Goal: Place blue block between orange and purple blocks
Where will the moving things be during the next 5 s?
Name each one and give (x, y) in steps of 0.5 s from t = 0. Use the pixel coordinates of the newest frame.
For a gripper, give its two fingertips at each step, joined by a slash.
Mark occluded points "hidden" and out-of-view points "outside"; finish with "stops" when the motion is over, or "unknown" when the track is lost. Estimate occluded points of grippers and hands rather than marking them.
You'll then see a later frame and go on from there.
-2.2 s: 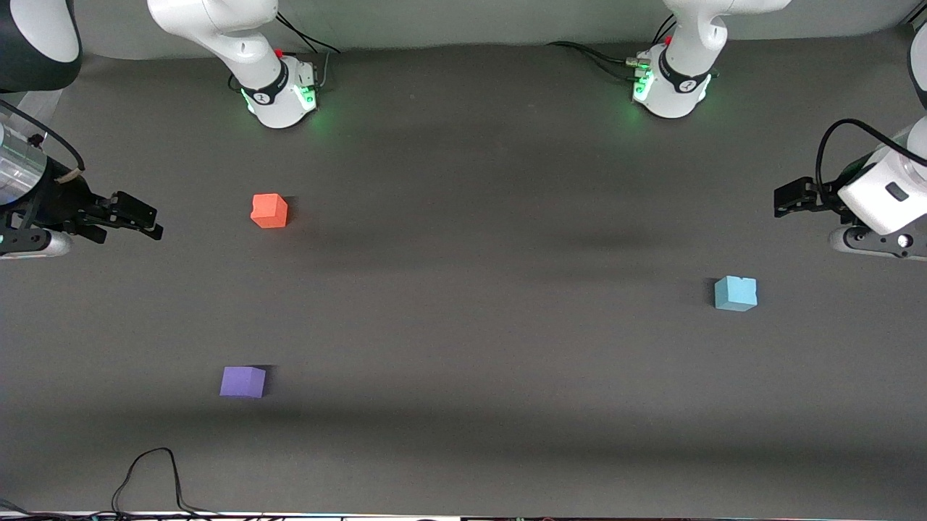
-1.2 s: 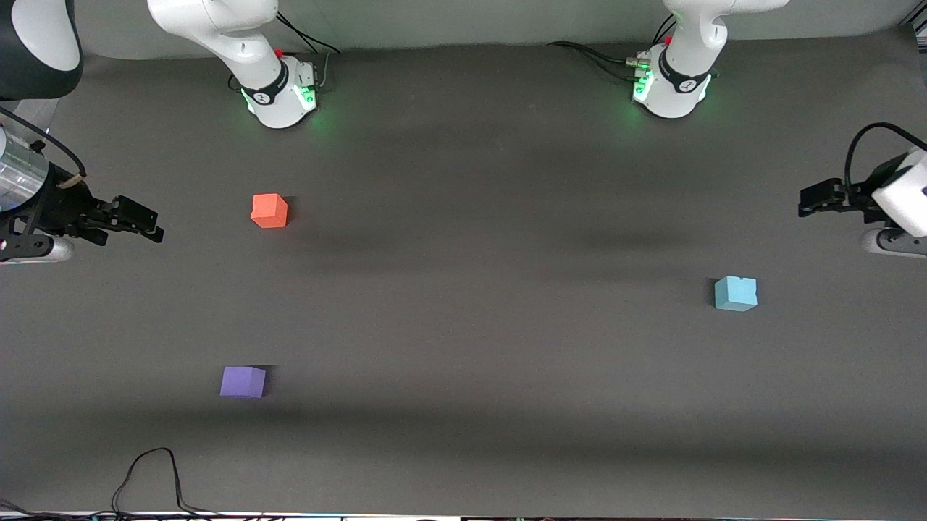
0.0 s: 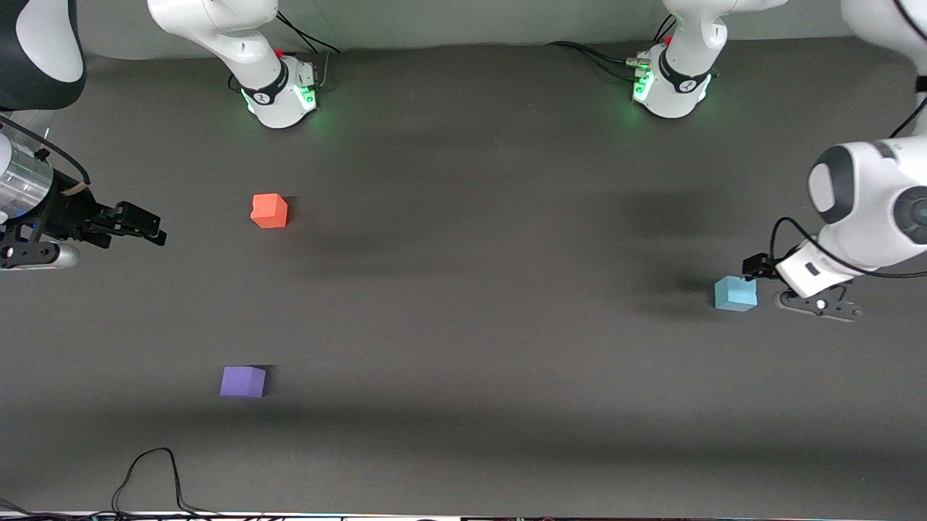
light blue block: (736, 294) (736, 294) (734, 293) (716, 285) (680, 270) (642, 256) (575, 247) (508, 237) (474, 234) stops
robot's left gripper: (750, 276)/(796, 285) (725, 287)/(767, 296) (718, 288)/(756, 297) (724, 291)/(749, 296) (747, 277)/(774, 282) (626, 249)/(654, 249) (493, 228)/(518, 229) (465, 233)/(487, 234) (457, 238)/(494, 239) (555, 252)/(601, 254) (731, 269)/(782, 271)
robot's right gripper: (111, 243)/(162, 240) (124, 249)/(174, 247) (121, 250)/(171, 247) (116, 251)/(167, 249) (92, 248)/(145, 246) (97, 247)/(149, 245) (106, 248)/(158, 246) (163, 256)/(214, 249) (222, 263)/(272, 258) (287, 256)/(334, 255) (400, 232)/(444, 236)

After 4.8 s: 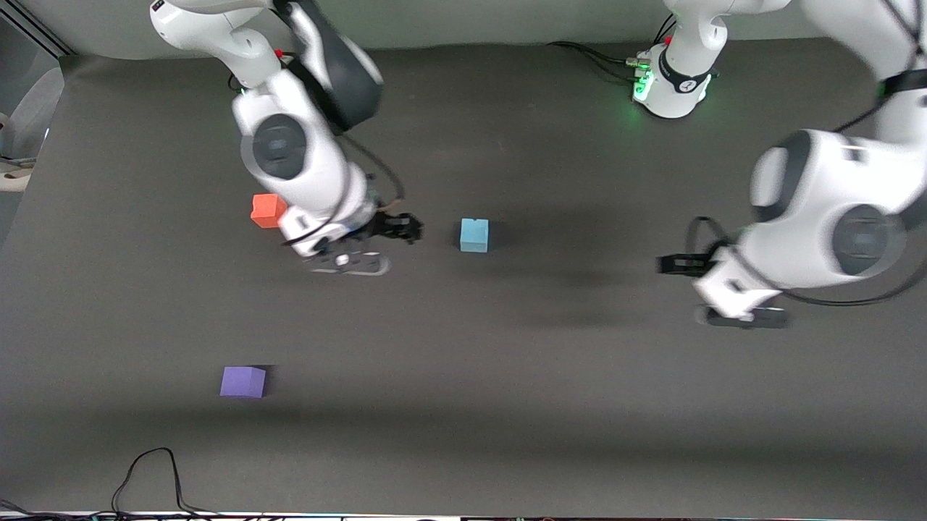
light blue block: (474, 234) (474, 234) (474, 234) (474, 234) (451, 241) (394, 257) (342, 270) (294, 277) (257, 283) stops
robot's left gripper: (664, 269)/(712, 270) (774, 244)/(832, 245) (797, 207)/(860, 209) (796, 207)/(859, 209) (792, 207)/(856, 210) (791, 207)/(855, 210) (791, 207)/(854, 210) (785, 207)/(847, 210) (783, 207)/(844, 210) stops
robot's right gripper: (362, 237)/(409, 239) (435, 234)/(476, 238) (454, 232)/(492, 235) (448, 236)/(483, 239) (456, 238)/(478, 239) (413, 247)/(438, 248) (283, 276)/(310, 277) (232, 284)/(257, 284) (242, 287)/(265, 287) (249, 290)/(271, 289) (246, 290)/(275, 289)

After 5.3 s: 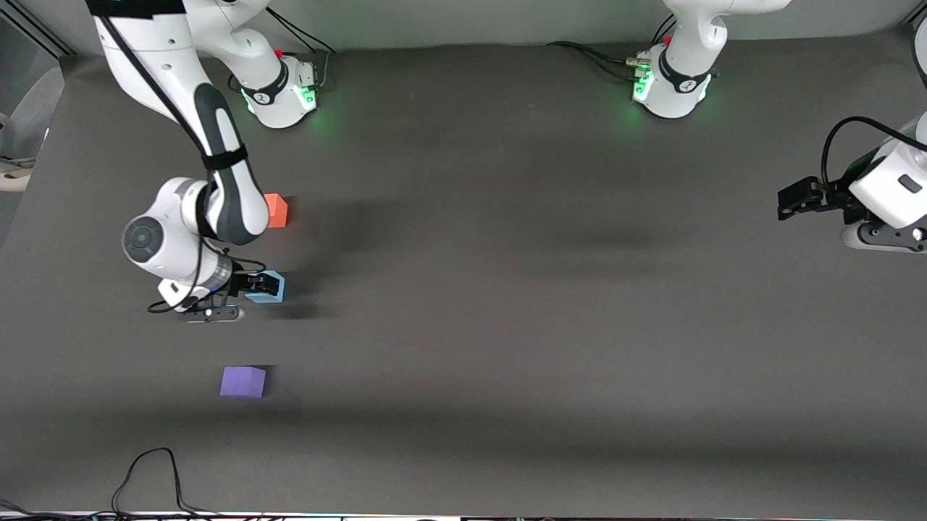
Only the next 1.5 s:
robot's right gripper: (236, 292)/(273, 291) (175, 280)/(214, 276) (109, 261)/(160, 250) (115, 251)/(167, 243)

